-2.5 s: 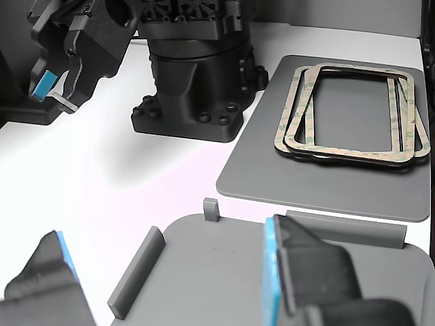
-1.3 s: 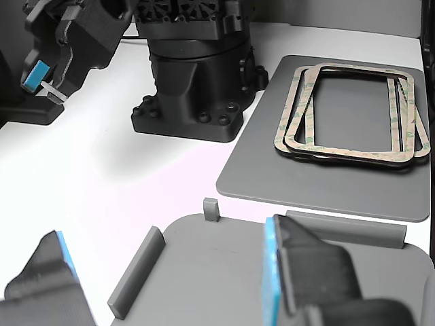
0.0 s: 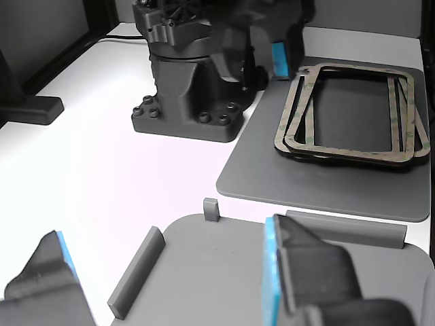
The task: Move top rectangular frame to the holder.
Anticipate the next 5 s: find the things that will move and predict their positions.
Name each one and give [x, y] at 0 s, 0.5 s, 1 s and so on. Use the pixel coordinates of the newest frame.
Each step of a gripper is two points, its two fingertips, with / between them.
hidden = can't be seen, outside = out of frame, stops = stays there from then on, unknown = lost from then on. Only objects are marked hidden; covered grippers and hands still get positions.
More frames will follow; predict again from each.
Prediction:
rectangular frame with beige tape: [358, 111] [358, 111] [358, 111] [358, 111] [358, 111] [358, 111] [358, 111] [365, 109] [370, 99] [376, 88] [350, 144]
left gripper: [283, 79]/[233, 81] [325, 107]/[298, 118] [368, 135]/[362, 156] [376, 142]/[375, 164] [376, 145]/[374, 164] [373, 147]/[371, 164] [370, 150]/[369, 164] [370, 149]/[369, 158] [350, 133]/[345, 139] [326, 113]/[314, 117] [255, 156]/[252, 159]

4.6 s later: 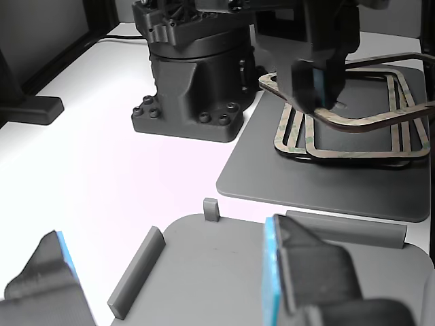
rectangular frame with beige tape: [377, 86] [344, 158] [311, 231] [289, 269] [281, 284] [281, 289] [281, 292] [281, 293] [281, 294] [282, 296] [283, 298]
left gripper: [322, 109]/[308, 113] [238, 167]/[238, 171] [155, 225]/[168, 229] [120, 260]/[137, 265] [113, 275]/[130, 281] [116, 283]/[131, 288] [119, 288]/[133, 292] [119, 289]/[133, 293] [120, 289]/[134, 294] [103, 279]/[124, 286] [61, 252]/[97, 267]

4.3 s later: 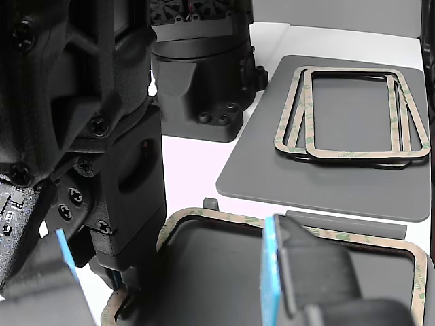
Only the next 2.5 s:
left gripper: [120, 290]/[135, 294] [78, 263]/[108, 275] [36, 236]/[81, 255] [23, 182]/[68, 200] [29, 121]/[66, 133] [39, 106]/[74, 117]

